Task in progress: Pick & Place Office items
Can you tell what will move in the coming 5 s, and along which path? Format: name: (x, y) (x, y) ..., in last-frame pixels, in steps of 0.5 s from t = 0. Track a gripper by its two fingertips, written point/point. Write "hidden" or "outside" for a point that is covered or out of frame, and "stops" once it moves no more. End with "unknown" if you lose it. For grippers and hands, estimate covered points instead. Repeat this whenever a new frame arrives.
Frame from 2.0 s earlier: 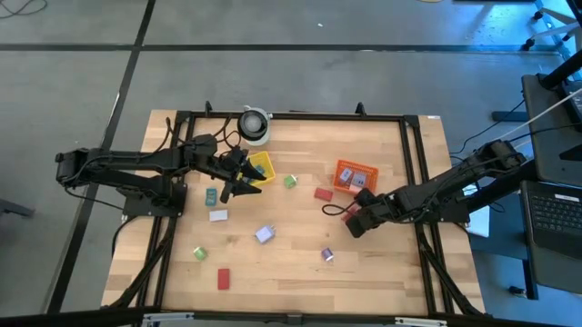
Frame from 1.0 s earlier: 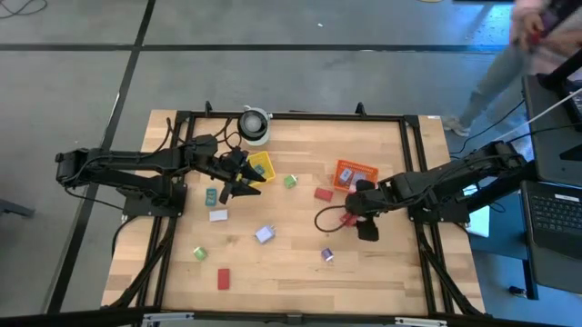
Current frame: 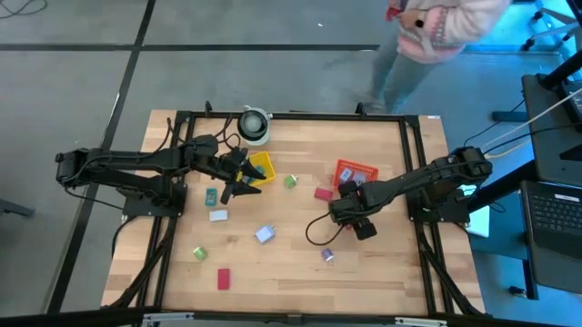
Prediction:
red eraser A: (350, 219) hidden hidden hidden hidden hidden hidden (350, 192) (354, 177) stops
robot's left gripper: (265, 179)/(262, 191) (265, 179)/(261, 191) (265, 179)/(261, 191) (265, 180)/(261, 192) (265, 180)/(261, 192) (266, 176)/(263, 188) (266, 175)/(264, 187) (263, 173)/(259, 186) (251, 170)/(247, 183) stops
robot's right gripper: (355, 221)/(349, 206) (357, 221)/(351, 205) (356, 227)/(349, 210) (357, 229)/(351, 212) (356, 230)/(351, 213) (356, 229)/(352, 217) (349, 227)/(346, 215) (350, 205)/(350, 193) (356, 184)/(359, 172) (358, 188)/(362, 178) (356, 186)/(363, 175)

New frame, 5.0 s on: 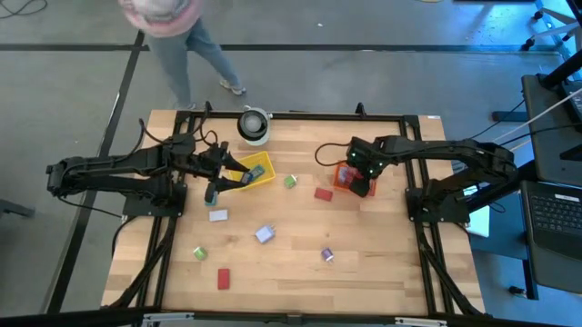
robot's left gripper: (249, 171)/(246, 185) (249, 172)/(246, 185) (249, 171)/(246, 184) (251, 171)/(250, 183) (280, 174)/(281, 187) (301, 176)/(301, 190) (312, 183)/(311, 196) (319, 187)/(317, 200) (319, 188)/(317, 200) (320, 188)/(319, 200) (319, 193)/(318, 201)
robot's right gripper: (356, 186)/(363, 175) (356, 187)/(362, 177) (352, 178)/(360, 169) (333, 192)/(340, 182) (326, 196)/(333, 184) (327, 200)/(334, 187) (327, 201)/(334, 188) (327, 200)/(333, 189) (326, 202)/(331, 191) (325, 204)/(330, 192) (326, 209)/(331, 197)

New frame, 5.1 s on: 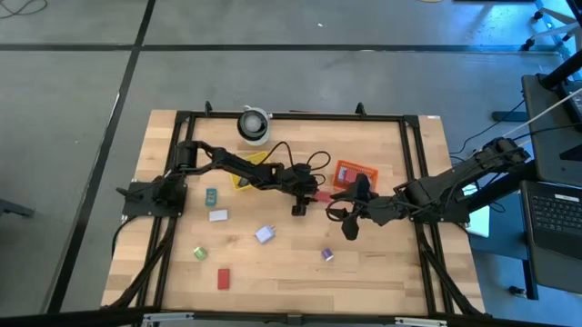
red eraser B: (322, 196) (318, 189) (296, 170) (266, 163) (255, 170) stops
robot's left gripper: (318, 192)/(317, 201) (315, 186)/(314, 195) (295, 163)/(295, 172) (256, 158)/(258, 166) (247, 168)/(250, 176) (249, 163)/(253, 174) (239, 147)/(245, 160) (231, 145)/(238, 157) (237, 151)/(242, 165) stops
robot's right gripper: (326, 210)/(331, 198) (326, 210)/(330, 197) (326, 210)/(330, 197) (326, 212)/(329, 199) (326, 212)/(329, 199) (324, 207)/(329, 193) (323, 204)/(329, 189) (315, 195)/(323, 182) (297, 189)/(306, 179) (289, 182)/(299, 173) (286, 179)/(296, 171)

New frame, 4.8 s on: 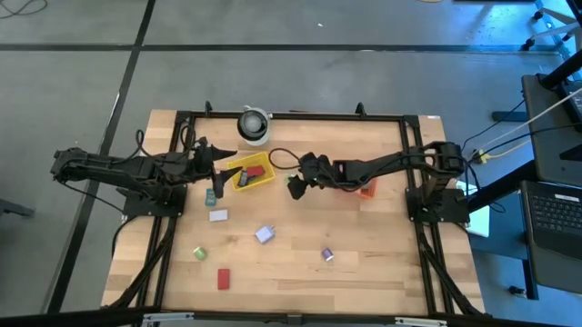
robot's right gripper: (290, 178)/(300, 170) (283, 180)/(292, 170) (287, 180)/(297, 171) (286, 187)/(295, 178) (286, 188)/(294, 180) (287, 188)/(294, 180) (286, 183)/(294, 174) (293, 171)/(301, 162) (310, 156)/(319, 147) (343, 165)/(353, 159) (355, 176)/(365, 171)

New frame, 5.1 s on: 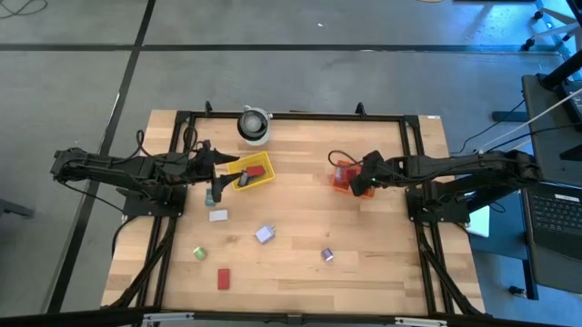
robot's right gripper: (356, 179)/(366, 174) (355, 184)/(364, 180) (354, 183)/(365, 178) (350, 181)/(362, 174) (342, 199)/(351, 190) (335, 240)/(343, 230) (327, 257)/(337, 247) (323, 259)/(333, 249) (324, 261)/(333, 250) (325, 258)/(331, 250) (328, 252)/(333, 246)

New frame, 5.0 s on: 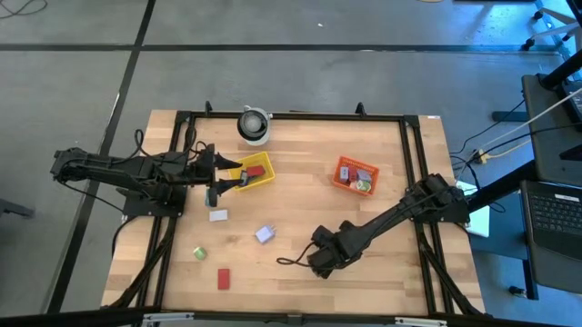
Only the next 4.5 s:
robot's left gripper: (243, 166)/(244, 180) (243, 169)/(244, 184) (243, 170)/(244, 185) (243, 170)/(244, 185) (243, 171)/(244, 185) (251, 196)/(251, 206) (262, 226)/(267, 238) (264, 237)/(270, 249) (258, 234)/(264, 246) (253, 225)/(256, 239)
robot's right gripper: (328, 252)/(333, 246) (330, 221)/(335, 214) (351, 189)/(356, 185) (356, 173)/(361, 169) (359, 174)/(366, 170) (356, 177)/(365, 170) (356, 170)/(365, 163) (349, 169)/(357, 161) (346, 173)/(353, 164) (345, 174)/(352, 165)

